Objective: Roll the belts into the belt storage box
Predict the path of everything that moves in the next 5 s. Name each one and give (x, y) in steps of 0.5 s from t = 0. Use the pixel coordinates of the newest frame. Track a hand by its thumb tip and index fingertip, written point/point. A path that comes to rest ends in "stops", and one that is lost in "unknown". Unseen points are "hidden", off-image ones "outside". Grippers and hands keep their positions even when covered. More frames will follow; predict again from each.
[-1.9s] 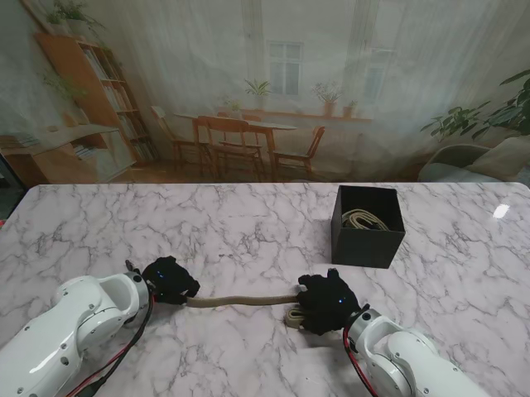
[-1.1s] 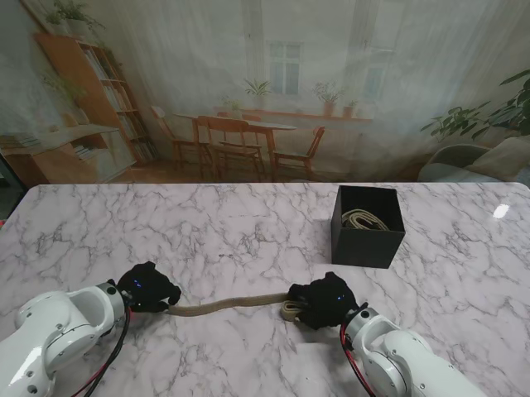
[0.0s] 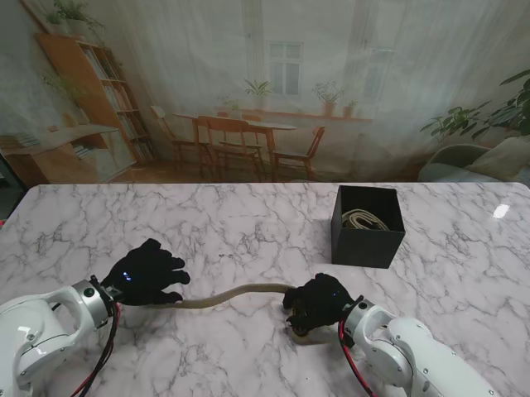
khaki woven belt: (253, 301) (252, 301) (253, 299) (254, 301) (256, 304) (258, 305) (260, 302) stops
right hand: (289, 323)/(287, 306) (303, 321)/(282, 304) (300, 319)/(280, 307) (299, 323)/(281, 312) (297, 327)/(284, 312) (291, 323)/(278, 301) (288, 317)/(266, 297) (286, 315)/(264, 303) (285, 313)/(262, 304) (287, 314)/(274, 314) (296, 323)/(273, 313)

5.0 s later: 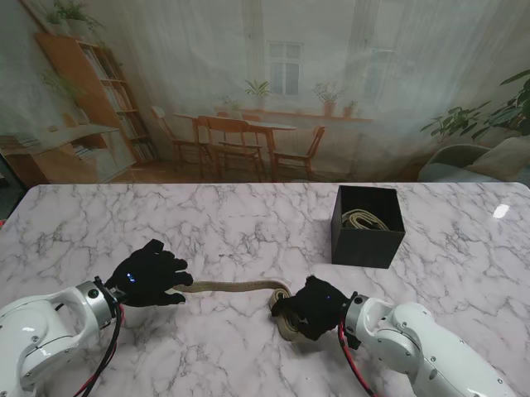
khaki woven belt: (263, 300) (263, 299) (264, 298) (265, 300) (268, 304) (275, 307) (282, 305) (283, 304) (287, 304) (293, 309) (294, 311)
right hand: (296, 323)/(273, 313) (298, 320)/(274, 314) (300, 323)/(276, 318) (301, 330)/(278, 323) (301, 332)/(282, 320) (298, 332)/(285, 311) (296, 328)/(281, 307) (287, 323)/(266, 304) (288, 323)/(276, 317) (289, 336)/(277, 321) (294, 332)/(278, 321)

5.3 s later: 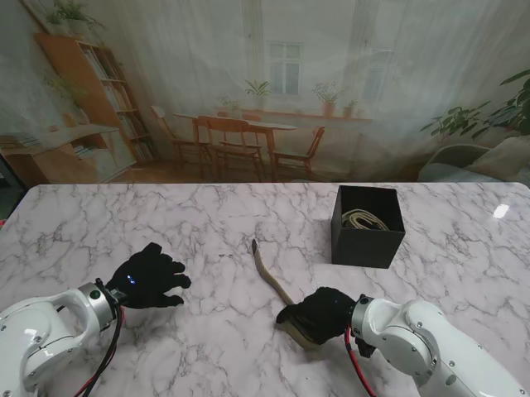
left hand: (183, 303)/(187, 286) (182, 303)/(186, 286) (182, 303)/(186, 287) (183, 303)/(186, 288) (203, 301)/(212, 284) (221, 295)/(236, 276) (239, 288)/(260, 268) (250, 284)/(270, 268) (250, 283)/(260, 277) (244, 285)/(251, 278) (243, 284)/(250, 277)
right hand: (296, 330)/(278, 321) (298, 328)/(280, 319) (297, 326)/(285, 318) (291, 326)/(286, 317) (288, 328)/(284, 319) (288, 330)/(283, 321) (287, 332)/(282, 324) (287, 334)/(281, 326) (287, 335)/(281, 330) (289, 338)/(280, 334) (292, 343)/(276, 338)

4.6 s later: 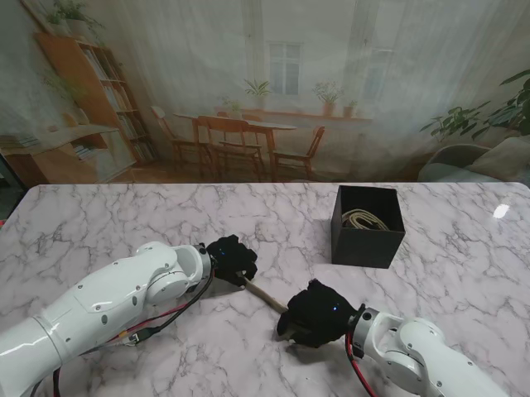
left hand: (244, 285)/(251, 278) (243, 284)/(249, 277) (242, 284)/(248, 276) (236, 286)/(242, 279) (229, 292)/(236, 283) (226, 309)/(234, 299) (241, 332)/(248, 321) (258, 346)/(269, 335) (263, 348)/(278, 335) (263, 344)/(281, 328) (263, 343)/(282, 328)
right hand: (289, 338)/(279, 333) (293, 344)/(275, 339) (294, 340)/(279, 301) (304, 345)/(293, 305) (306, 338)/(301, 304) (304, 331)/(302, 299) (300, 327)/(300, 295) (298, 324)/(298, 293) (299, 326)/(298, 295) (301, 332)/(300, 299) (308, 318)/(302, 284)

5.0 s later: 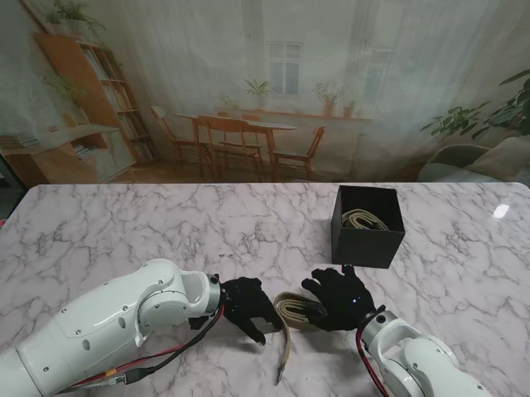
khaki woven belt: (297, 317) (300, 317) (301, 315) (309, 313) (319, 309) (319, 310) (320, 311) (320, 311) (322, 308) (324, 296) (338, 229)
left hand: (263, 343)/(282, 328) (264, 342)/(286, 323) (264, 342)/(287, 323) (261, 343)/(282, 324) (255, 342)/(277, 323) (252, 340)/(268, 324) (245, 339)/(258, 324) (236, 334)/(248, 318) (222, 322)/(232, 306) (199, 294)/(205, 275) (186, 283)/(187, 266)
right hand: (308, 318)/(302, 284) (275, 340)/(283, 297) (286, 336)/(289, 290) (298, 337)/(298, 286) (309, 332)/(313, 282) (303, 329)/(312, 283) (310, 331)/(321, 283) (313, 330)/(320, 285) (319, 325)/(318, 283) (322, 310)/(320, 269) (336, 244)/(335, 202)

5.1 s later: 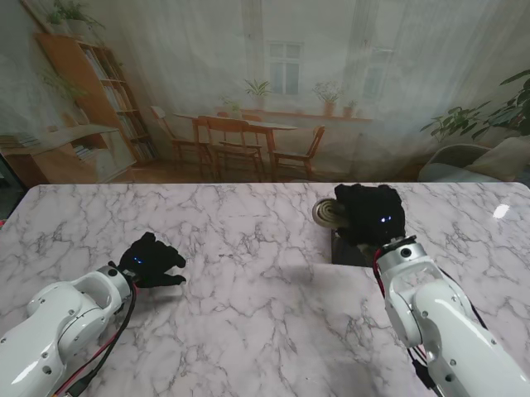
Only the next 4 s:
khaki woven belt: (340, 217) (364, 183) (361, 194) (361, 195) (362, 200) (364, 213) stops
left hand: (185, 281)/(184, 265) (185, 281)/(184, 265) (185, 282)/(184, 266) (185, 282)/(184, 267) (185, 282)/(184, 267) (184, 282)/(183, 267) (194, 271)/(197, 249) (222, 262)/(228, 232) (227, 265)/(230, 241)
right hand: (339, 232)/(338, 189) (368, 195)/(357, 158) (366, 205)/(352, 170) (365, 206)/(352, 172) (362, 210)/(355, 175) (354, 215)/(356, 183) (346, 209)/(345, 174) (279, 242)/(281, 209) (263, 266)/(264, 241)

